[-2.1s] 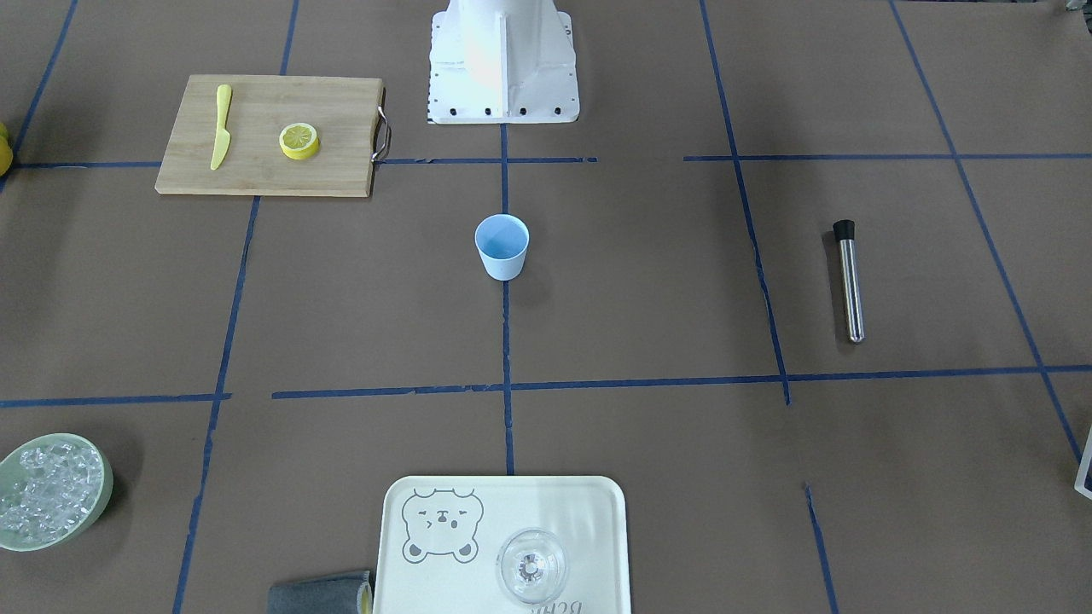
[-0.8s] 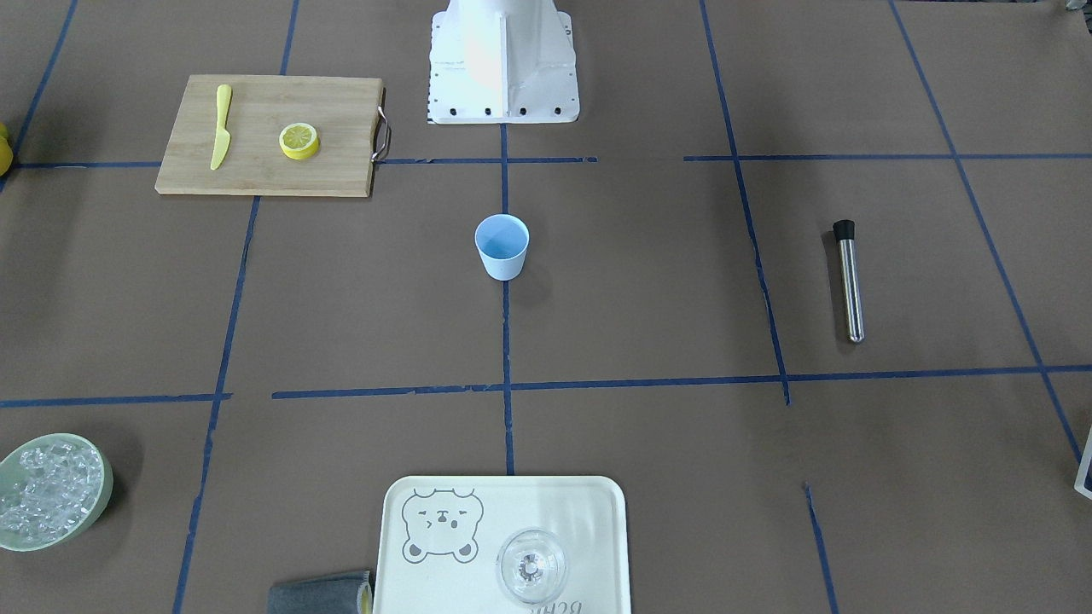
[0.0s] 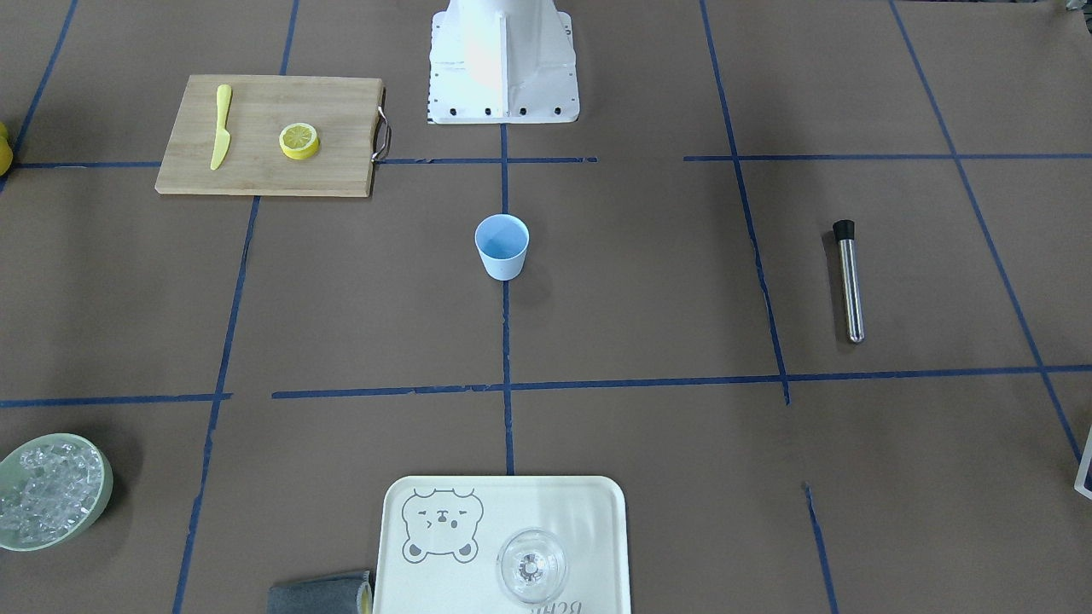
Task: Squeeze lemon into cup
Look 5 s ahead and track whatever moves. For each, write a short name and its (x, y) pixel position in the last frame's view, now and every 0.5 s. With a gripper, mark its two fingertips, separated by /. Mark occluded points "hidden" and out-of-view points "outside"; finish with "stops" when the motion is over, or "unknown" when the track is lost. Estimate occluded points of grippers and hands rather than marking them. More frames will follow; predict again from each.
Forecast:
robot's right gripper: outside (120, 158)/(52, 182) (241, 152)/(177, 164) (319, 144)/(262, 146) (329, 142)/(277, 143) (314, 142)/(263, 142) (316, 141)/(265, 142) (322, 139)/(271, 141) stops

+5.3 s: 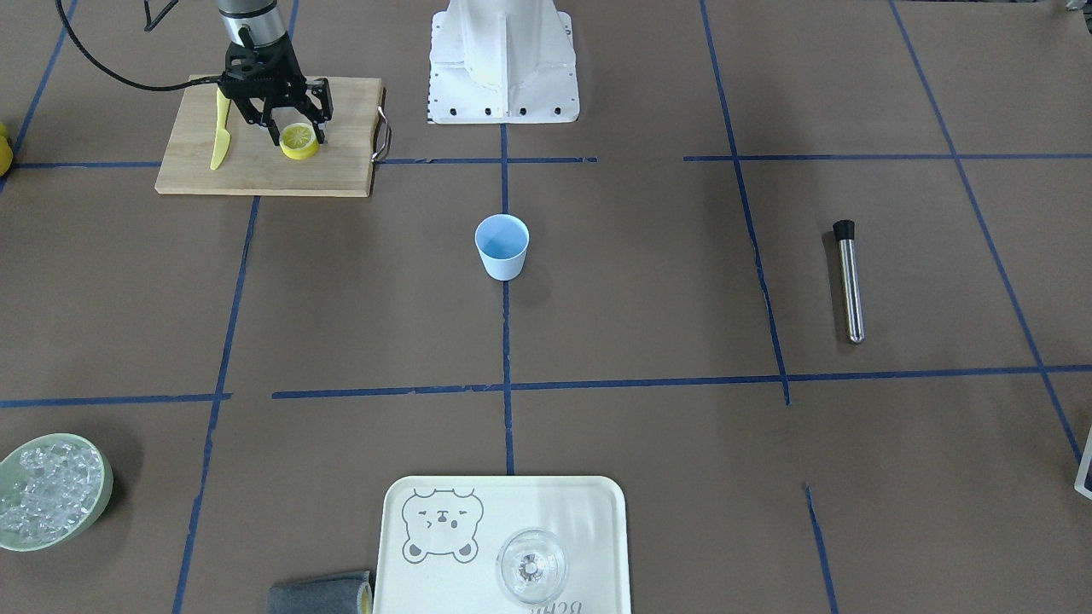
lemon slice: (299, 136) (301, 136) (303, 135) (312, 128) (346, 135) (411, 170) (475, 204) (513, 231) (503, 240) stops
lemon slice: (299, 142) (301, 141) (304, 140) (314, 134) (329, 140) (342, 170) (355, 200) (363, 220) stops
robot's right gripper: (321, 144)/(282, 145) (321, 144)/(285, 146) (318, 139)/(296, 141) (317, 128)/(300, 129) (356, 118)/(339, 119) (433, 134)/(414, 132) (504, 187)/(490, 185) (524, 227)/(514, 226) (521, 231)/(501, 228) (512, 221)/(450, 218) (388, 237)/(314, 246)

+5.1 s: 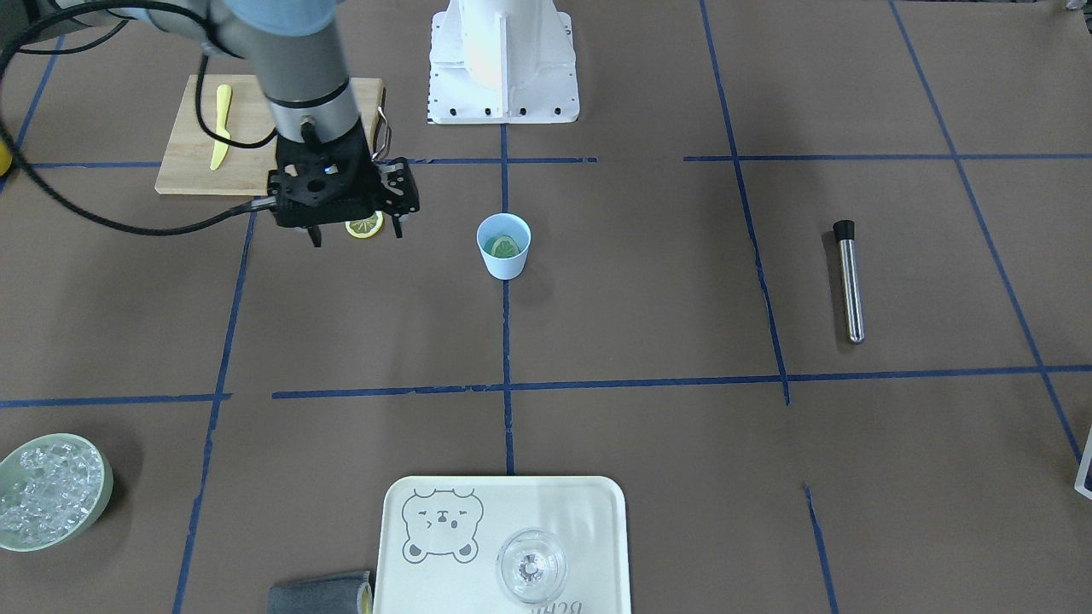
robot's left gripper: outside outside outside/(1055, 212) (1041, 276)/(969, 247) (977, 294)/(913, 259) (894, 288)/(838, 270) (884, 291)/(839, 279) (870, 310)/(822, 296) (876, 319)/(826, 306) (876, 324)/(830, 312) (857, 327)/(839, 322)
robot's right gripper: (347, 246)/(271, 259) (116, 256)/(29, 283) outside outside outside stops

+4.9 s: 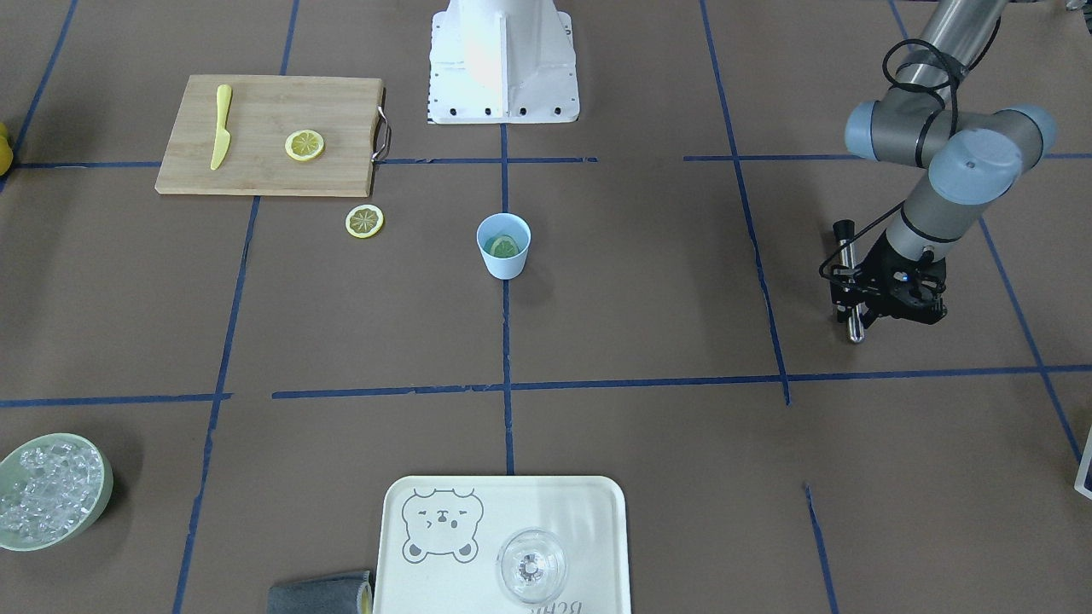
steel muddler with black tip: (850, 280) (834, 284) (807, 279) (756, 256) (702, 234) (620, 221) (538, 208) (504, 208) (498, 216) (504, 217) (510, 218)
robot's left gripper: (860, 326)/(839, 321) (855, 327)/(837, 322) (805, 329)/(786, 320) (737, 307)/(716, 292) (646, 240)/(630, 218) (533, 201)/(521, 179) (503, 201)/(491, 181) (490, 206)/(479, 188) (488, 222)/(477, 205) (483, 215)/(472, 197) (487, 214)/(476, 195)

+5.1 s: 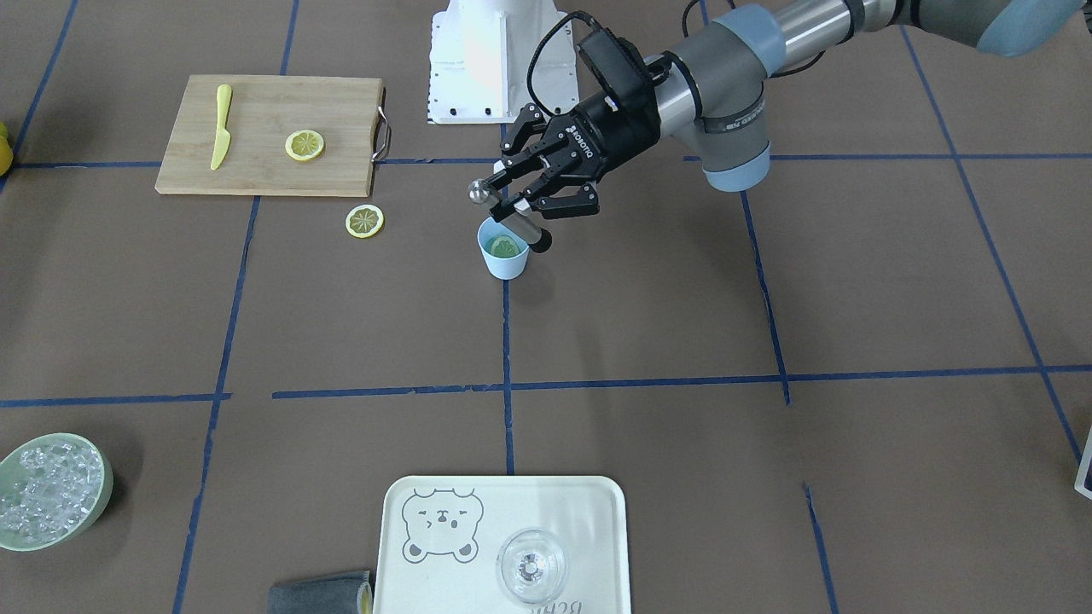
steel muddler with black tip: (512, 218) (627, 234) (736, 245) (815, 253) (829, 272) (828, 278) (817, 275) stops
robot's left gripper: (489, 218)/(477, 199) (584, 249)/(566, 231) (749, 287)/(728, 279) (836, 295)/(816, 294) (863, 315)/(844, 318) (847, 315)/(829, 317) (836, 313)/(817, 315) (855, 307)/(797, 305) (955, 316)/(882, 299) outside/(1048, 255) outside/(1083, 198)

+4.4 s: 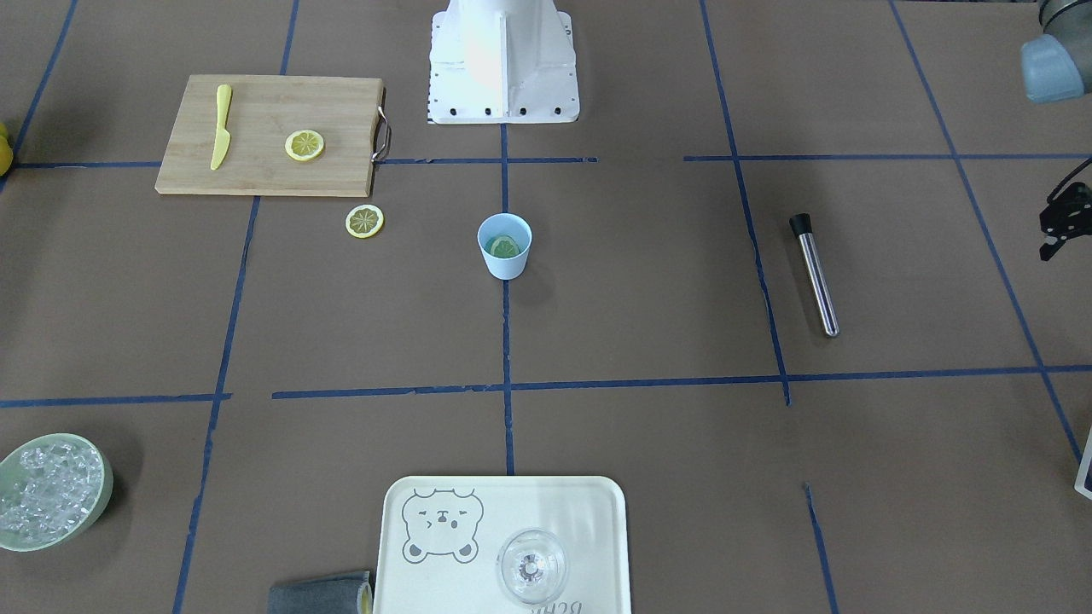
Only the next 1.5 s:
robot's left gripper: outside/(1037, 263) outside/(1086, 205) outside/(1072, 179) outside/(1074, 179)

